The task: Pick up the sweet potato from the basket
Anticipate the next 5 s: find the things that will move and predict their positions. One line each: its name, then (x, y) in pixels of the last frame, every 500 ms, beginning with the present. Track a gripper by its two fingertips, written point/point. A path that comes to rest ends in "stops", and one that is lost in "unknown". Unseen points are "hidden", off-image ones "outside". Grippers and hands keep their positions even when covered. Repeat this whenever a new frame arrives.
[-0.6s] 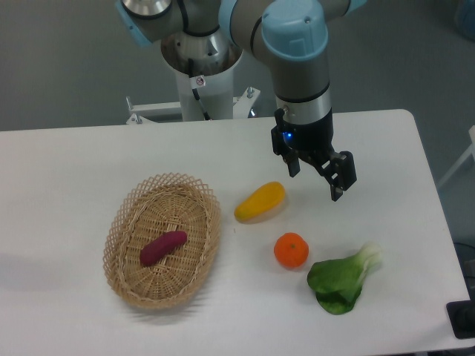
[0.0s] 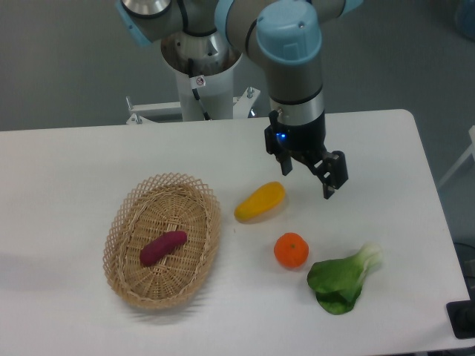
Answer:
purple sweet potato: (163, 248) (163, 248) (163, 248) (163, 248) (163, 248) (163, 248) (162, 248) (172, 250) (221, 241) (288, 204) (317, 177)
gripper: (331, 194)/(292, 173) (289, 204)/(246, 190) (228, 239)/(189, 222) (193, 257)/(161, 235) (181, 253)/(152, 229) (176, 253)/(149, 229) (167, 249)/(159, 242) (171, 253)/(164, 246) (222, 253)/(212, 247) (306, 200)/(295, 194) (337, 170)/(327, 164)

